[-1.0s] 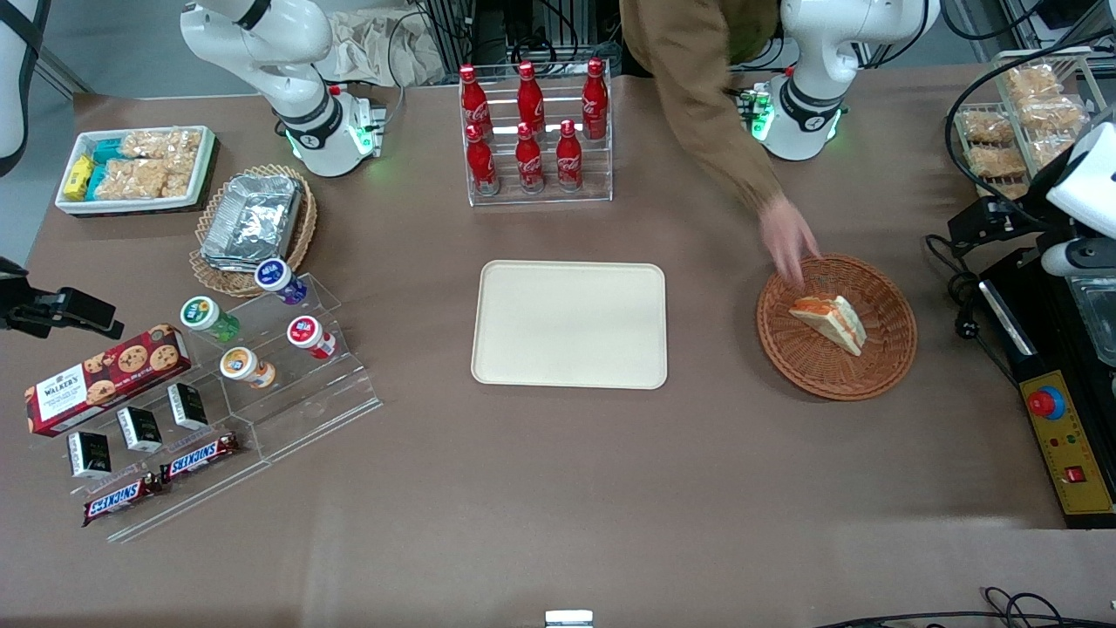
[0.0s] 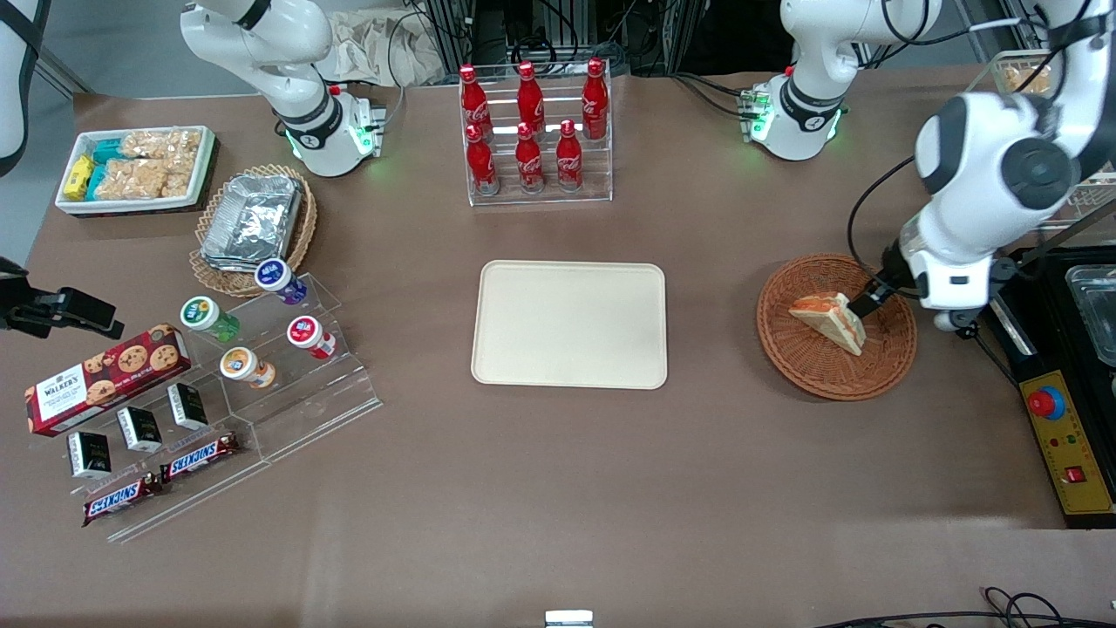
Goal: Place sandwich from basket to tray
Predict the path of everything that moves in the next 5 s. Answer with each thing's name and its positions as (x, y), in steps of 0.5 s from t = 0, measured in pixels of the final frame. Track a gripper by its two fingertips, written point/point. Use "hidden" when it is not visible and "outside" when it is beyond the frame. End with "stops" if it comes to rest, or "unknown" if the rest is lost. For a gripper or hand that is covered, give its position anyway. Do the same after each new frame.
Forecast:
wrapped triangular sandwich: (832, 321) (832, 321) (832, 321) (849, 315) (901, 269) (811, 256) (698, 292) (658, 311) (638, 320) (630, 324) (630, 324)
gripper: (854, 309)/(889, 273) (829, 324)/(852, 289) (823, 326)/(836, 305) (838, 321)/(847, 308) (905, 264)/(914, 255) (800, 230)/(815, 226) (676, 262)/(690, 261) (632, 280)/(643, 280) (625, 301)/(635, 301) (615, 308)/(639, 309) (606, 324)/(652, 321)

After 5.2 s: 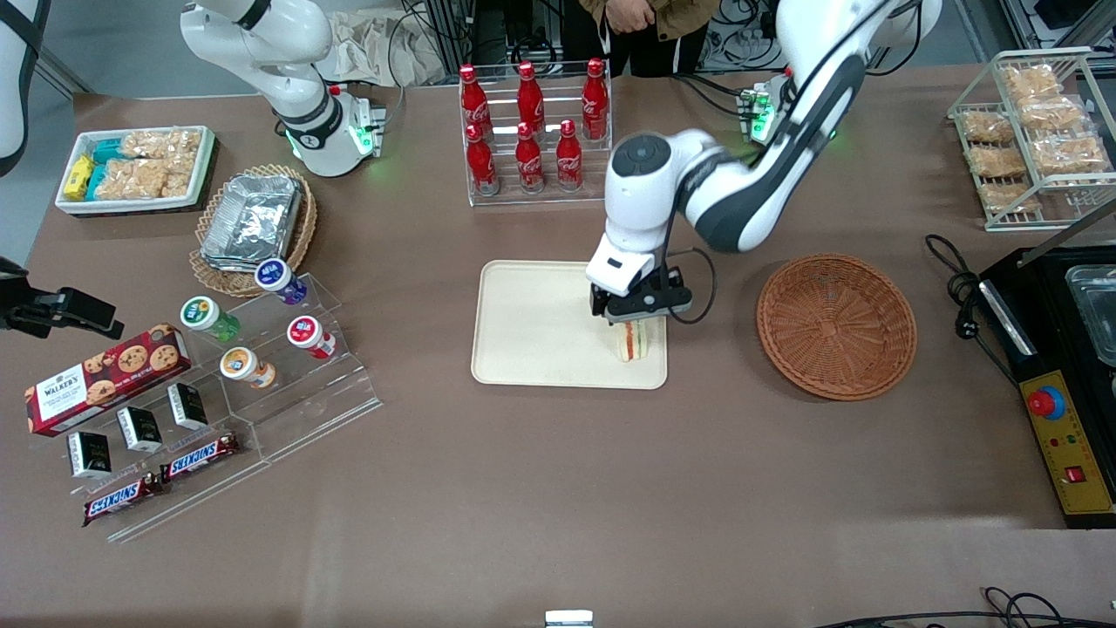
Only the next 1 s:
gripper: (610, 322)/(659, 313) (676, 276)/(740, 261) (851, 243)/(927, 236)

